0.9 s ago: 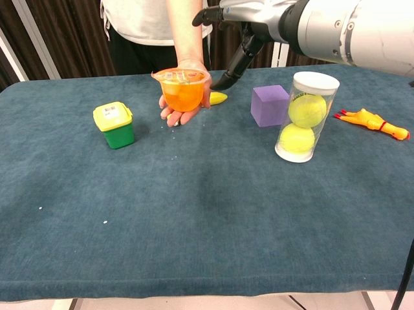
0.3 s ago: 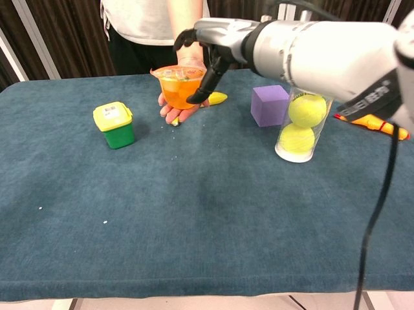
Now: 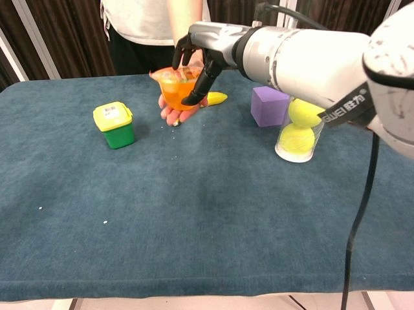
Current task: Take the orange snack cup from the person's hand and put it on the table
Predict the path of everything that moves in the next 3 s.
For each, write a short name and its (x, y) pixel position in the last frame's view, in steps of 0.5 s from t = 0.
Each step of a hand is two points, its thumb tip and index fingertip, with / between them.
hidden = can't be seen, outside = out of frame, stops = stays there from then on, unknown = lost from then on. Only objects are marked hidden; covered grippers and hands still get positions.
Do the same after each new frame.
orange snack cup: (179, 87) (181, 99) (173, 79) (237, 56) (309, 121) (308, 183) (299, 174)
hand (human) on the left: (205, 105)/(181, 121) (207, 112)/(187, 131) (197, 104)/(171, 113) (197, 98)/(166, 107) (199, 96)/(171, 107) (202, 96)/(177, 108) (205, 96)/(180, 110)
right hand (robot): (183, 102)/(175, 68) (179, 111)/(174, 83) (171, 94)/(169, 65) (239, 73)/(235, 37) (312, 139)/(306, 107) (324, 198)/(300, 150) (411, 185)/(367, 98)

